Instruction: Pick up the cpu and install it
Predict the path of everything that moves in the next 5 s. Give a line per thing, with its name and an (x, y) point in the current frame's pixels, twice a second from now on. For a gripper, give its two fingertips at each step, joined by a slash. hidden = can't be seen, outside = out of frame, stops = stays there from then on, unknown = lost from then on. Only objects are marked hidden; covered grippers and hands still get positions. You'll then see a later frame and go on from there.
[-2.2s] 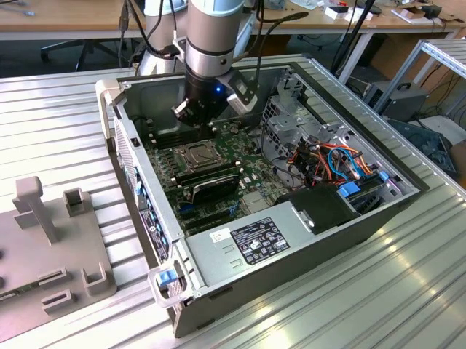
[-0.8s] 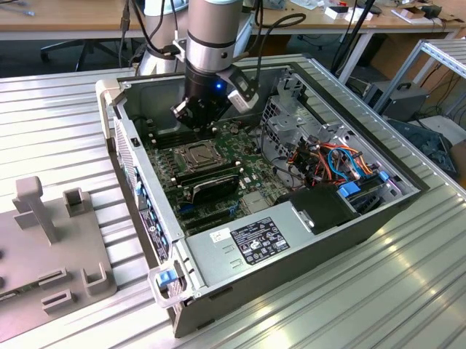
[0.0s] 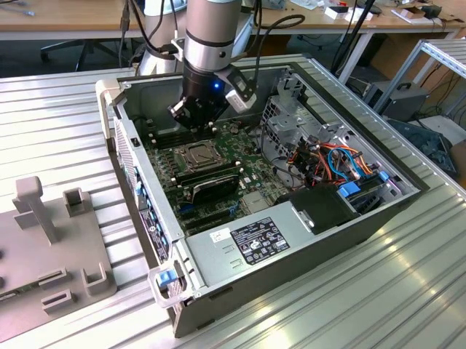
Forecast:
gripper: (198, 136)/(197, 136) (198, 133)/(198, 133) (199, 133)/(198, 133) (200, 136)/(200, 136) (201, 136)/(200, 136) (201, 136)/(200, 136) (201, 135)/(200, 135) (201, 135)/(200, 135) (201, 136)/(201, 136) (203, 139)/(203, 139) (205, 142)/(205, 142)

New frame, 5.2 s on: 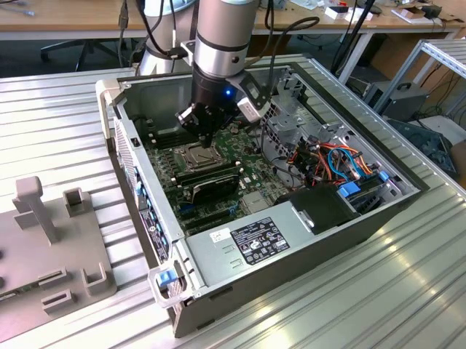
gripper: (206, 144)/(205, 144) (207, 146)/(206, 146) (207, 148)/(207, 148) (207, 148)/(207, 148) (207, 150)/(207, 150) (206, 150)/(206, 150) (206, 151)/(206, 151) stops

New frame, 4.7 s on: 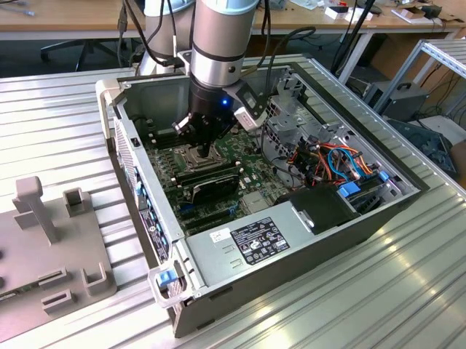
gripper: (203, 153)/(203, 153) (203, 153)/(203, 153) (202, 155)/(201, 155) (200, 157)/(200, 157) (200, 157)/(200, 157) (199, 158)/(199, 158) (199, 159)/(199, 159) (199, 159)/(198, 159) (199, 159)/(198, 159) (198, 161)/(198, 161) (198, 163)/(197, 163)

